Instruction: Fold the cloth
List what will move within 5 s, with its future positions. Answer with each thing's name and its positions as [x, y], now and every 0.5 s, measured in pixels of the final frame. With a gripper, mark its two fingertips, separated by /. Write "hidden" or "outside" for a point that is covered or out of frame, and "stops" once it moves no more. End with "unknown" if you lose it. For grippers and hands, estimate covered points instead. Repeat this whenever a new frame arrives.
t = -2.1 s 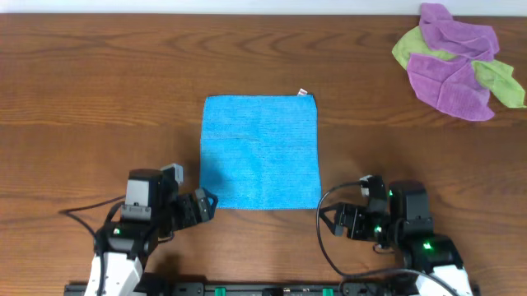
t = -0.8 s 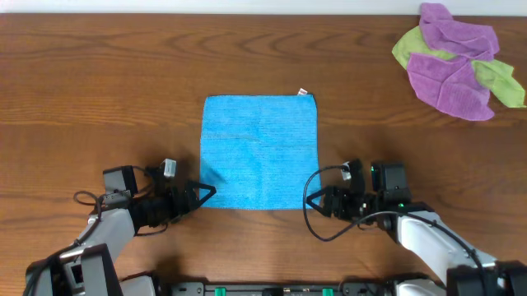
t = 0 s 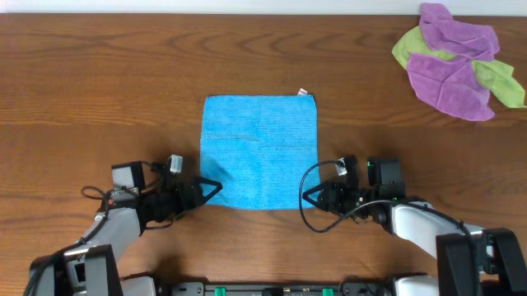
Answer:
blue cloth: [259, 152] [260, 151] [260, 139] [259, 127] [259, 123] [259, 119] stops
robot's left gripper: [202, 197]/[218, 189] [209, 198]/[209, 198] [209, 167]/[209, 167] [205, 137]/[205, 137] [209, 109]/[209, 109] [208, 98]/[209, 98] [207, 96]/[207, 96] [207, 108]/[208, 108] [207, 119]/[208, 119] [205, 121]/[205, 121] [201, 102]/[201, 102]
robot's right gripper: [305, 197]/[315, 201] [313, 201]/[313, 201] [311, 174]/[311, 174] [316, 144]/[316, 144] [312, 117]/[312, 117] [311, 106]/[311, 106] [309, 98]/[309, 98] [312, 115]/[312, 115] [314, 119]/[314, 119] [308, 122]/[308, 122] [307, 106]/[307, 106]

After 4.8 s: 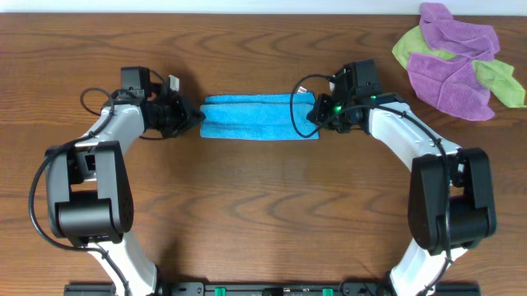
robot's left gripper: [204, 117]/[205, 117] [200, 98]/[200, 98] [205, 102]/[205, 102] [205, 107]/[209, 105] [204, 102]/[217, 91] [206, 113]/[213, 113] [209, 105]/[210, 105] [220, 112]/[221, 113] [223, 116]/[223, 116] stops
robot's right gripper: [308, 115]/[308, 115] [309, 102]/[309, 102] [309, 107]/[309, 107] [306, 110]/[313, 114] [301, 97]/[327, 112] [329, 121]/[360, 132] [336, 135]/[368, 144] [337, 136]/[370, 144] [336, 135]/[371, 143] [330, 120]/[363, 129] [317, 123]/[340, 134]

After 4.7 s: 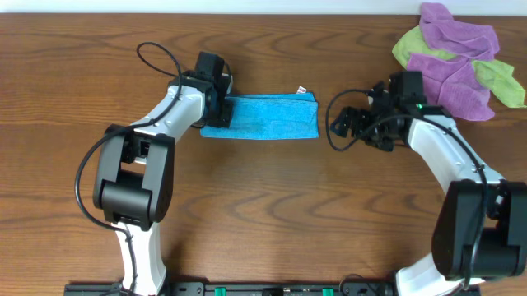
blue cloth: [259, 117] [259, 117] [259, 117] [258, 117] [258, 113] [258, 113] [253, 111] [256, 115] [258, 116] [256, 114] [246, 117]
robot's right gripper: [331, 127]/[361, 138] [312, 123]/[332, 135] [298, 116]/[311, 130] [292, 120]/[301, 130] [295, 112]/[303, 120] [301, 117]/[301, 117] [290, 104]/[290, 104] [296, 107]/[296, 107] [296, 107]/[296, 107] [294, 103]/[294, 103] [267, 104]/[267, 104]

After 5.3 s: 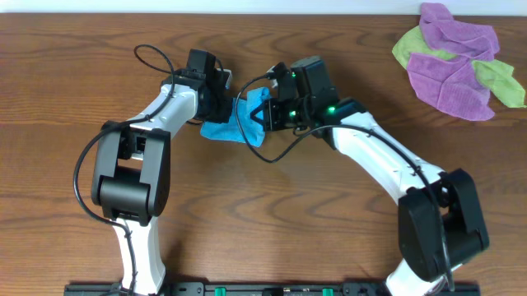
robot's left gripper: [228, 116]/[228, 116] [229, 116]/[229, 116] [236, 118]/[236, 118] [239, 119]/[240, 119] [240, 117]/[241, 117] [210, 86]/[211, 86] [190, 78]/[190, 78] stops
robot's right gripper: [251, 116]/[251, 116] [253, 113]/[253, 113] [253, 113]/[253, 113] [244, 116]/[244, 116] [246, 118]/[246, 118] [246, 115]/[246, 115] [241, 111]/[241, 111] [219, 115]/[246, 116] [212, 102]/[238, 104] [231, 102]/[264, 104] [267, 106]/[267, 106]

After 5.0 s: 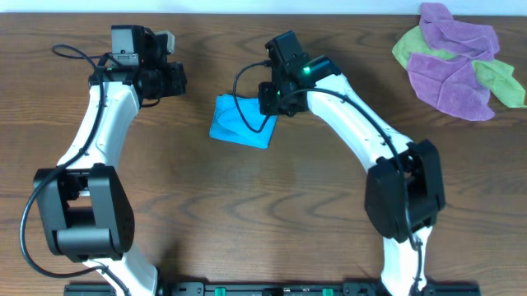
blue cloth: [244, 122] [244, 120] [245, 118] [245, 118] [245, 119] [245, 119] [247, 119] [249, 120] [253, 122] [222, 102] [192, 83]
robot's left gripper: [187, 79]/[188, 79] [187, 80]/[188, 79] [187, 81]/[188, 81] [190, 86]/[196, 86] [206, 111]/[222, 112] [199, 120]/[224, 118] [213, 120]/[232, 113] [226, 126]/[236, 114] [234, 129]/[234, 129] [208, 113]/[208, 112] [176, 76]/[177, 76]
robot's right gripper: [268, 108]/[268, 108] [263, 104]/[263, 104] [245, 103]/[254, 103] [260, 61]/[298, 61] [284, 92]/[326, 91] [308, 99]/[356, 95] [312, 108]/[360, 103] stops

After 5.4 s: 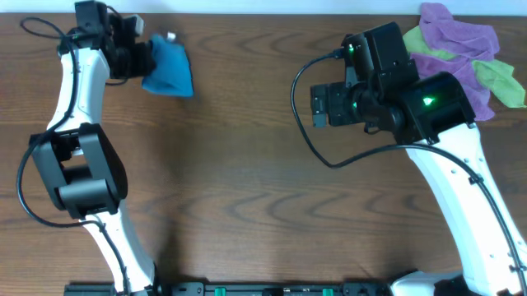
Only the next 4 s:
blue cloth: [168, 67] [161, 64] [202, 56] [174, 69] [170, 70] [166, 65] stops
robot's left gripper: [156, 62]/[156, 62] [156, 62]/[157, 62] [189, 54]/[190, 54] [161, 83]/[162, 83] [154, 72]/[155, 72] [144, 66]/[161, 65] [119, 42]/[152, 38] [104, 38]/[143, 33] [103, 86]/[154, 91]
robot's right gripper: [313, 103]/[361, 97] [312, 101]/[360, 96] [311, 99]/[359, 93] [311, 99]/[359, 93] [311, 99]/[359, 93] [306, 102]/[354, 95] [308, 108]/[356, 101] [328, 107]/[378, 100] [404, 154]/[469, 153]

